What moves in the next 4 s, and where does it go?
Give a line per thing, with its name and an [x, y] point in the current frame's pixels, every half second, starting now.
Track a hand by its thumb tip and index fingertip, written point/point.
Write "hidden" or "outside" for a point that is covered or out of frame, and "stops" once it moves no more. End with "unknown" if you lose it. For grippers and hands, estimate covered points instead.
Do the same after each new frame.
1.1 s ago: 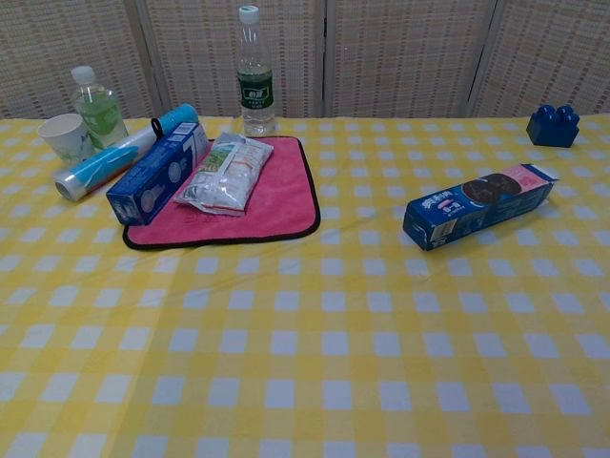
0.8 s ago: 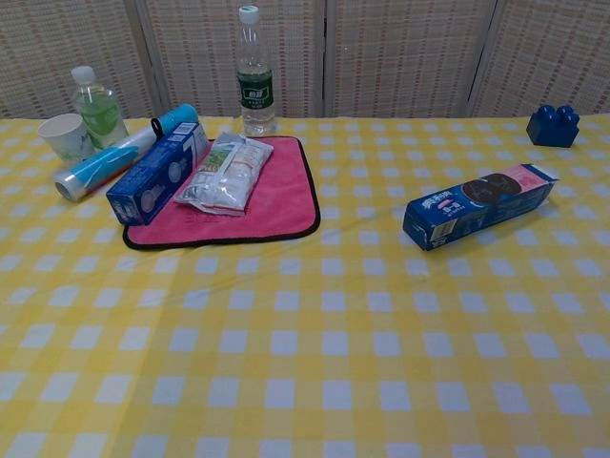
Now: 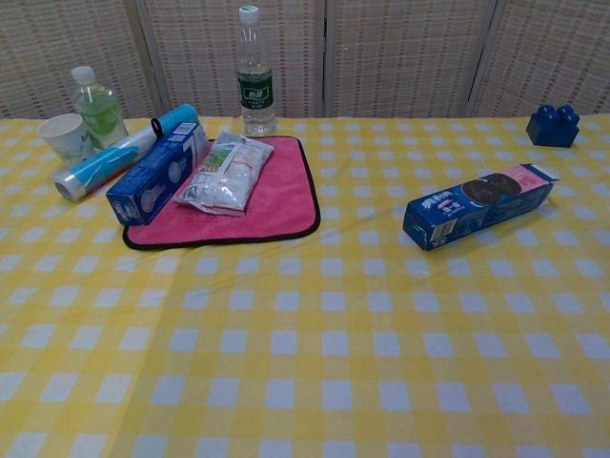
blue and pink Oreo box: [478, 206] [478, 206] [478, 206] [477, 208] [437, 210] [397, 159] [374, 74] [395, 95] [452, 194]
small blue cookie packet: hidden hidden hidden hidden hidden hidden [348, 225] [346, 244] [346, 249]
five-fingered robot hand: outside [528, 193]/[464, 114] [464, 228]/[413, 178] [450, 235]/[416, 197] [412, 231]/[387, 194] outside outside [409, 96]/[393, 21] [455, 206]/[418, 160]

